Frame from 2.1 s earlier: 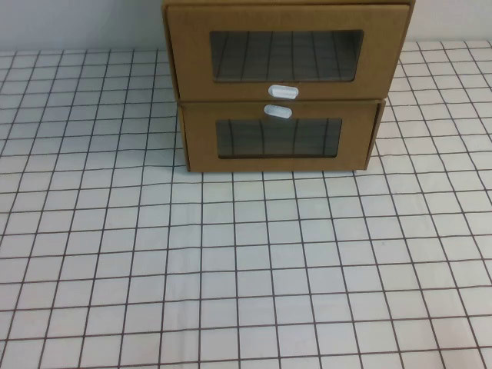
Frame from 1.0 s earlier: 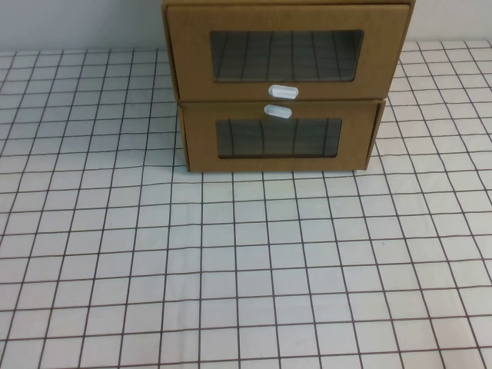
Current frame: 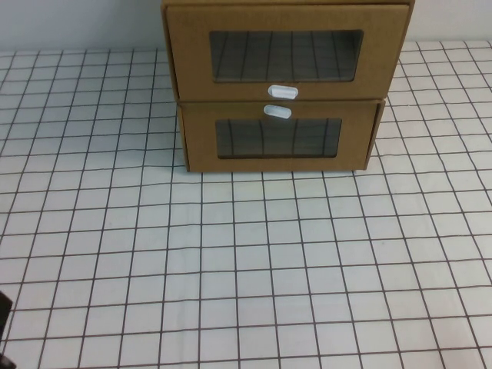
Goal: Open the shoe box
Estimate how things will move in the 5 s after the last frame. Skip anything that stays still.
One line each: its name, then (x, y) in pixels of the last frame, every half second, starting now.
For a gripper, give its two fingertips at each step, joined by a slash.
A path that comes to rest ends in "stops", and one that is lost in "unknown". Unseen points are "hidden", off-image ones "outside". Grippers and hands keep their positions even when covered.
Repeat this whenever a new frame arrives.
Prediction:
left gripper: (12, 302)/(2, 293) (58, 138)/(56, 122) outside outside outside outside outside outside outside outside outside
right gripper: outside outside outside outside outside outside outside outside (447, 237)/(448, 257) (324, 169)/(321, 201) (299, 115)/(286, 145)

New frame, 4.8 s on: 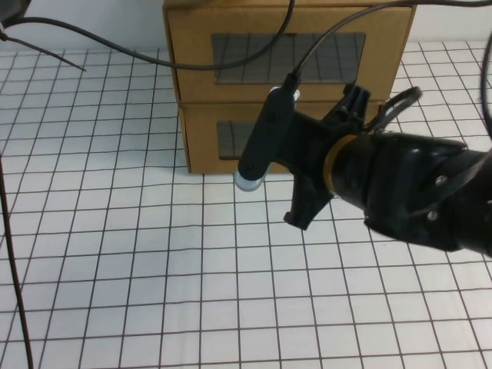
brown cardboard shoe box drawer: (288, 55) (289, 57) (291, 64) (291, 63) (291, 62) (291, 62) (291, 59) (294, 61) (298, 68) (303, 79) (307, 90)
right gripper: (303, 123)/(288, 158) (294, 103)/(284, 125) (306, 104)/(297, 121) (294, 98)/(288, 113) (285, 92)/(281, 106) (287, 91)/(283, 104) (288, 89)/(285, 101) (292, 92)/(289, 103) (298, 105)/(295, 116) (306, 129)/(303, 141) (314, 153)/(310, 165)

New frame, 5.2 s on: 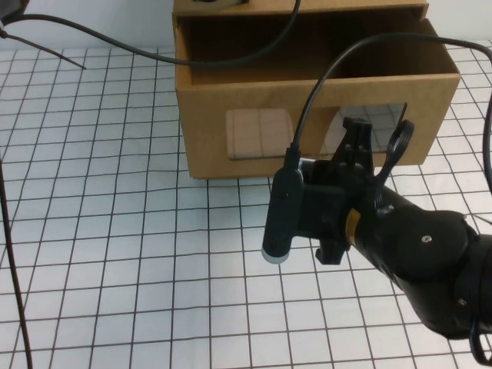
brown cardboard shoe box drawer: (309, 94) (310, 101) (312, 108) (312, 111) stops
left gripper: (248, 2)/(247, 0) (248, 2)/(247, 0) (248, 2)/(247, 0) (248, 2)/(247, 0) outside outside outside outside outside (20, 300)/(8, 294) (33, 313)/(20, 307)
right gripper: (317, 163)/(314, 175) (316, 177)/(313, 190) (315, 192)/(312, 205) (319, 194)/(315, 211) (326, 193)/(319, 214) (398, 201)/(384, 234) (461, 159)/(464, 180) outside outside outside outside

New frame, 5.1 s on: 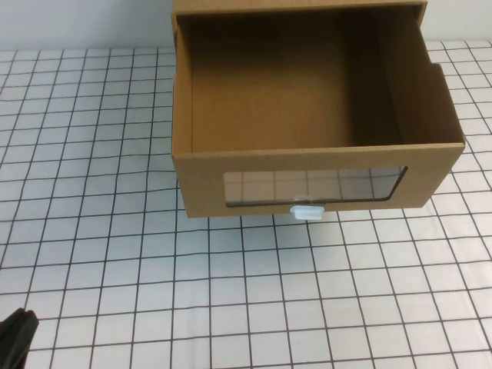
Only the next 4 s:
left gripper: (35, 315)/(22, 309) (35, 315)/(22, 309) (35, 315)/(22, 309) (35, 315)/(22, 309) (35, 315)/(22, 309) (35, 315)/(22, 309) (27, 324)/(16, 317) (16, 334)/(8, 328) (5, 344)/(0, 338)

